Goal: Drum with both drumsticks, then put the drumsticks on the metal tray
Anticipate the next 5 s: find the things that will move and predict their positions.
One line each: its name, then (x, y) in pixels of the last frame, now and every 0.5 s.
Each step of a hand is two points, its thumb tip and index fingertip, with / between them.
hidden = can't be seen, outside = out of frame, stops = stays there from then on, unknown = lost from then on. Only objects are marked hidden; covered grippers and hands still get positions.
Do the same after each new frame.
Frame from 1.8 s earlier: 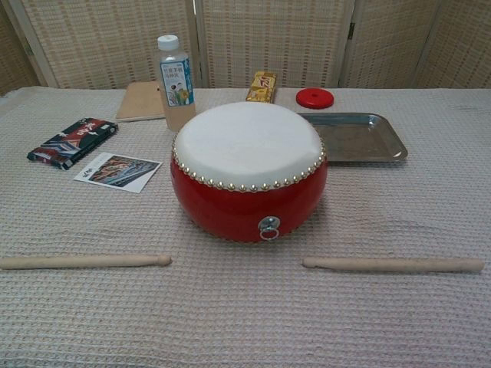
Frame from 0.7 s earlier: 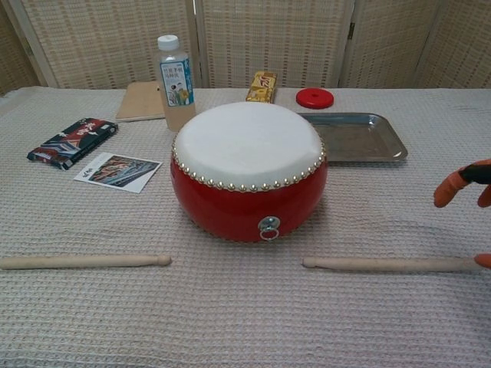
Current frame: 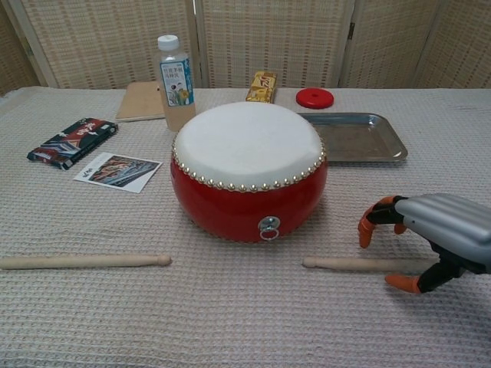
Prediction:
wooden drumstick: (394, 265) (391, 261) (393, 203) (427, 174) (441, 166) (426, 167) (416, 171) (409, 178) (431, 178) (474, 124) (489, 84)
left robot hand: outside outside outside outside outside outside outside outside outside (0, 249)/(18, 199) (46, 257)/(66, 217)
right robot hand: (387, 278)/(364, 245) (371, 272)/(359, 257) (389, 208)/(371, 192) (440, 156)/(414, 144) (448, 151)/(421, 148) (419, 178)/(406, 181) (387, 210)/(423, 209) (375, 210)/(424, 214) (398, 199)/(452, 199) outside outside

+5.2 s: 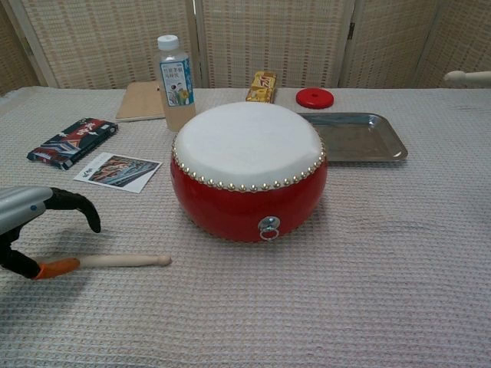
wooden drumstick: (489, 80) (489, 67) (489, 58) hidden hidden hidden hidden hidden hidden hidden hidden
wooden drumstick: (84, 261) (84, 261) (84, 261) (68, 204) (44, 180) (29, 180) (14, 192) (0, 207) (0, 215) (0, 221) (0, 223)
left robot hand: (77, 263)/(97, 230) (103, 274)/(118, 248) (107, 268)/(112, 252) (79, 201)/(92, 181) (40, 164)/(55, 152) (27, 157)/(44, 146) (27, 170)/(28, 161) (31, 189)/(15, 176) (27, 213)/(8, 194) (26, 240)/(6, 217) (30, 259)/(6, 238)

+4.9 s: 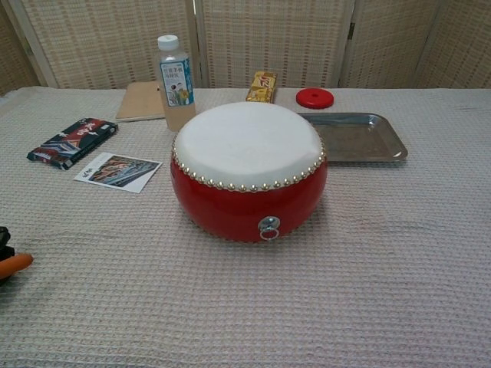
wooden drumstick: hidden hidden (457, 84) (409, 89) (350, 85) (341, 74) (341, 97) (339, 77) (339, 102) (339, 69) (336, 99)
wooden drumstick: (0, 224) (0, 219) (0, 159) (28, 113) (78, 90) (120, 112) (139, 106) (146, 120) (148, 109) (154, 125) (154, 116)
left robot hand: (31, 258)/(7, 236) (28, 261)/(2, 244) (10, 183)/(1, 171) (28, 130)/(18, 122) (73, 107)/(56, 100) (108, 124)/(91, 119) (119, 114)/(103, 109) (128, 129)/(112, 125) (129, 118)/(113, 114) (137, 137)/(121, 133) (137, 125)/(120, 120)
right robot hand: outside outside (439, 113)/(483, 92) (400, 113)/(432, 94) (354, 104)/(373, 88) (346, 94)/(364, 77) (348, 116)/(362, 101) (346, 96)/(362, 80) (345, 119)/(360, 105) (345, 90)/(363, 74) (341, 117)/(358, 102)

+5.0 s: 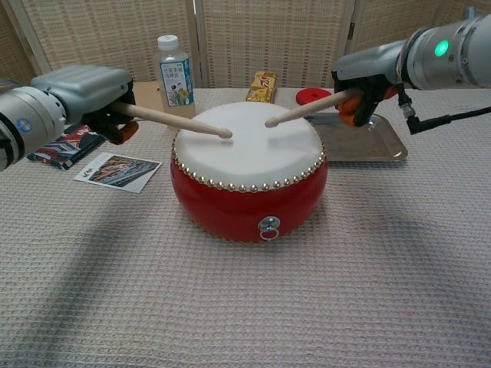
wooden drumstick: (336, 99) (337, 110) (342, 64) (337, 85) (336, 103) (338, 113) (371, 88) (359, 100) (358, 131) (351, 142) (348, 146)
wooden drumstick: (154, 116) (149, 98) (159, 126) (156, 116) (147, 97) (133, 79) (111, 78) (84, 75) (77, 73) (98, 70) (144, 74)
left robot hand: (137, 125)/(120, 120) (131, 110)/(114, 104) (140, 142)/(124, 136) (136, 127)/(120, 122) (127, 108)/(110, 103) (114, 94)/(97, 87) (95, 94)/(78, 87) (72, 92)/(55, 85) (65, 92)/(48, 84) (84, 88)/(67, 81) (121, 90)/(105, 83)
right robot hand: (341, 117)/(358, 102) (342, 129)/(358, 116) (348, 84)/(367, 70) (342, 104)/(360, 88) (341, 120)/(357, 106) (342, 131)/(357, 117) (373, 105)/(389, 92) (363, 120)/(373, 107) (352, 135)/(340, 116) (343, 119)/(322, 84) (354, 61)/(321, 23)

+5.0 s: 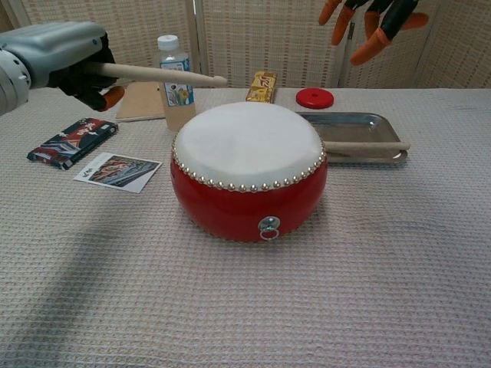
wooden drumstick: (144, 74) (184, 63) (211, 62) (219, 68) (221, 67) (221, 68) (219, 66) (211, 66) (224, 55) (255, 36) (305, 29)
left robot hand: (121, 90)/(105, 83) (155, 81)/(139, 74) (175, 79)/(160, 72) (180, 81)/(165, 75) (179, 83)/(165, 76) (180, 85)/(167, 77) (182, 92)/(168, 87) (183, 98)/(192, 52) (178, 100)/(202, 26) (162, 100)/(186, 29) (130, 98)/(149, 29)
right robot hand: (354, 61)/(321, 23) (290, 78)/(264, 40) (241, 91)/(227, 57) (213, 88)/(208, 61) (203, 83)/(205, 59) (204, 84)/(208, 59) (208, 84)/(212, 59) (218, 80)/(222, 60) (227, 73)/(237, 59) (244, 67)/(258, 52) (288, 65)/(304, 46)

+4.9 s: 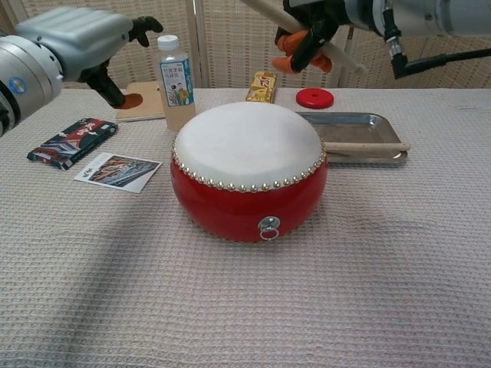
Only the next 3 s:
wooden drumstick: (295, 26) (342, 41) (367, 87) (349, 124) (335, 141) (331, 139) (328, 136)
left robot hand: (140, 99)/(161, 29) (87, 97)/(101, 27) (44, 99)/(51, 25) (27, 96)/(31, 21) (17, 93)/(18, 16) outside outside
right robot hand: (275, 63)/(292, 44) (341, 73)/(356, 55) (371, 107)/(380, 94) (364, 136)/(370, 127) (354, 142)/(339, 103) (386, 128)/(370, 86) (413, 117)/(394, 73)

